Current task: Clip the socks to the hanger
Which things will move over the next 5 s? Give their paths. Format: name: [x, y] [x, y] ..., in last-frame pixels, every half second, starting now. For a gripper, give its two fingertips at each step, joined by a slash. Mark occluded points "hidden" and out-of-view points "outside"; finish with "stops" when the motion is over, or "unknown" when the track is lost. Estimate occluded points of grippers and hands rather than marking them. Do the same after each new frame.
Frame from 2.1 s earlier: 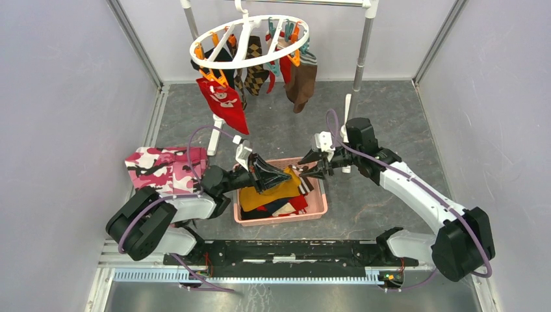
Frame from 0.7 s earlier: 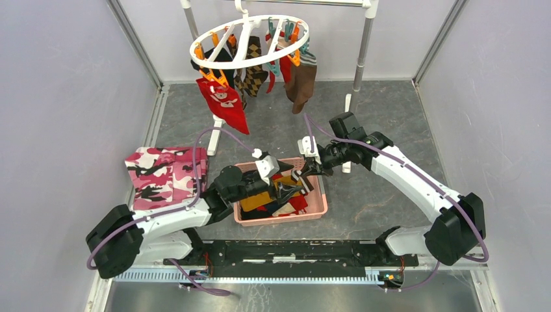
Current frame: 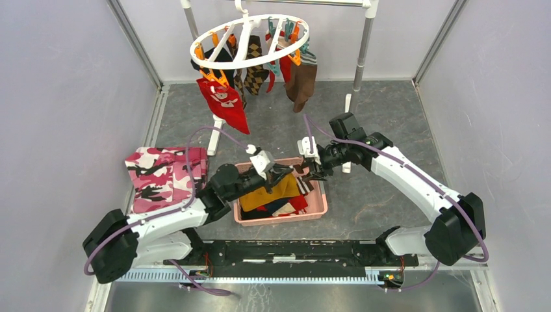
mustard sock with striped brown cuff: [270, 189] [271, 187] [271, 186] [270, 185] [269, 186] [269, 187] [269, 187] [271, 184] [272, 178] [272, 171] [272, 169]
robot's left gripper: [293, 168]/[293, 168] [282, 164]/[282, 164] [282, 164]/[282, 164] [282, 164]/[282, 164] [271, 160]/[276, 174] [276, 163]/[281, 178] [279, 165]/[281, 173] [278, 166]/[278, 166] [274, 152]/[274, 152] [275, 147]/[275, 147] [276, 147]/[276, 147]
robot's right gripper: [303, 179]/[300, 168] [296, 179]/[294, 163] [289, 168]/[288, 159] [288, 164]/[288, 164] [289, 166]/[289, 166] [290, 169]/[290, 169] [291, 171]/[291, 171] [295, 172]/[293, 162] [300, 158]/[298, 140] [287, 152]/[286, 135] [284, 148]/[284, 141]

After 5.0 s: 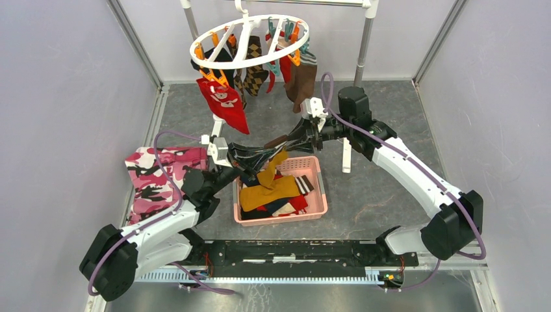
mustard sock with striped brown cuff: [272, 169] [273, 168] [286, 165] stops
robot's left gripper: [276, 147]/[276, 147] [273, 142]/[277, 148] [263, 121]/[279, 133] [262, 91]/[281, 98] [260, 75]/[280, 75] [262, 70]/[281, 67] [266, 63]/[282, 60] [270, 59]/[279, 56] [268, 59]/[279, 57] [265, 56]/[278, 55] [266, 54]/[280, 53]
robot's right gripper: [285, 148]/[284, 140] [285, 146]/[285, 146] [302, 139]/[302, 139] stops

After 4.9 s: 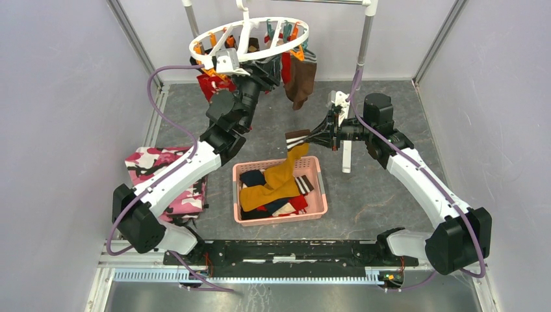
mustard sock with striped brown cuff: [288, 162] [288, 162] [289, 161] [294, 141] [290, 119] [290, 113] [291, 109] stops
robot's right gripper: [305, 138]/[305, 138] [305, 138]/[305, 138] [306, 138]/[306, 138] [305, 112]/[305, 112] [295, 93]/[295, 93] [296, 80]/[296, 80] [296, 82]/[296, 82] [296, 75]/[296, 75] [293, 79]/[293, 79] stops

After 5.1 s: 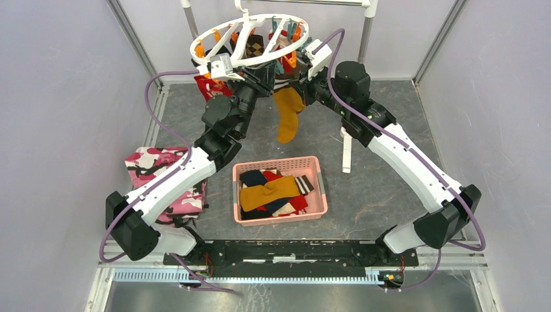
mustard sock with striped brown cuff: [288, 106] [294, 107] [304, 119] [300, 114] [292, 109] [289, 107] [291, 109] [294, 111] [292, 108] stops
robot's right gripper: [292, 80]/[292, 80] [294, 78]/[294, 78] [303, 98]/[303, 98] [288, 101]/[288, 101] [291, 93]/[291, 93] [296, 82]/[296, 82] [296, 82]/[296, 82] [294, 80]/[294, 80] [293, 80]/[293, 80] [291, 83]/[291, 83] [291, 74]/[291, 74]

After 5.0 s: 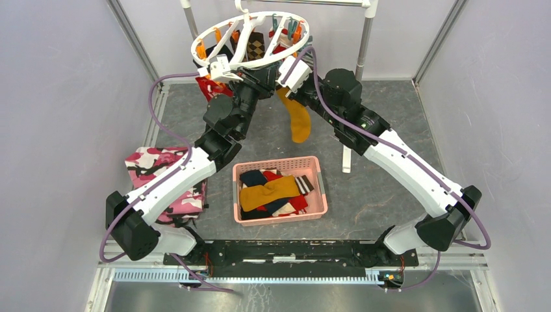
mustard sock with striped brown cuff: [296, 108] [297, 104] [292, 104] [298, 119] [300, 136] [301, 146] [301, 152] [299, 157] [297, 163] stops
robot's left gripper: [273, 63]/[276, 62] [273, 63]/[276, 62] [275, 64]/[275, 64] [270, 75]/[276, 73] [276, 112]/[290, 125] [280, 149]/[289, 170] [289, 154]/[294, 165] [292, 151]/[292, 151] [284, 154]/[284, 154] [290, 153]/[290, 153] [290, 153]/[290, 153]
robot's right gripper: [291, 74]/[291, 74] [293, 71]/[293, 71] [294, 68]/[294, 68] [303, 90]/[303, 90] [305, 110]/[305, 110] [304, 140]/[304, 140] [300, 143]/[300, 143] [299, 144]/[299, 143] [303, 173]/[296, 159] [300, 166]/[295, 147] [297, 160]/[296, 154]

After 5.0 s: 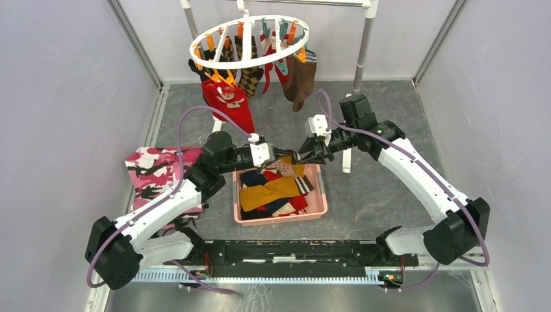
mustard sock with striped brown cuff: [294, 165] [299, 158] [301, 147] [303, 140] stops
robot's left gripper: [291, 153]/[291, 153] [277, 132]/[283, 144] [269, 110]/[281, 125] [272, 81]/[290, 83] [271, 75]/[290, 73] [275, 63]/[291, 59] [279, 54]/[290, 52] [283, 54]/[289, 53] [282, 54]/[287, 53] [278, 54]/[289, 51] [276, 51]/[287, 48]
robot's right gripper: [298, 162]/[296, 154] [304, 150]/[304, 150] [310, 125]/[310, 125] stops

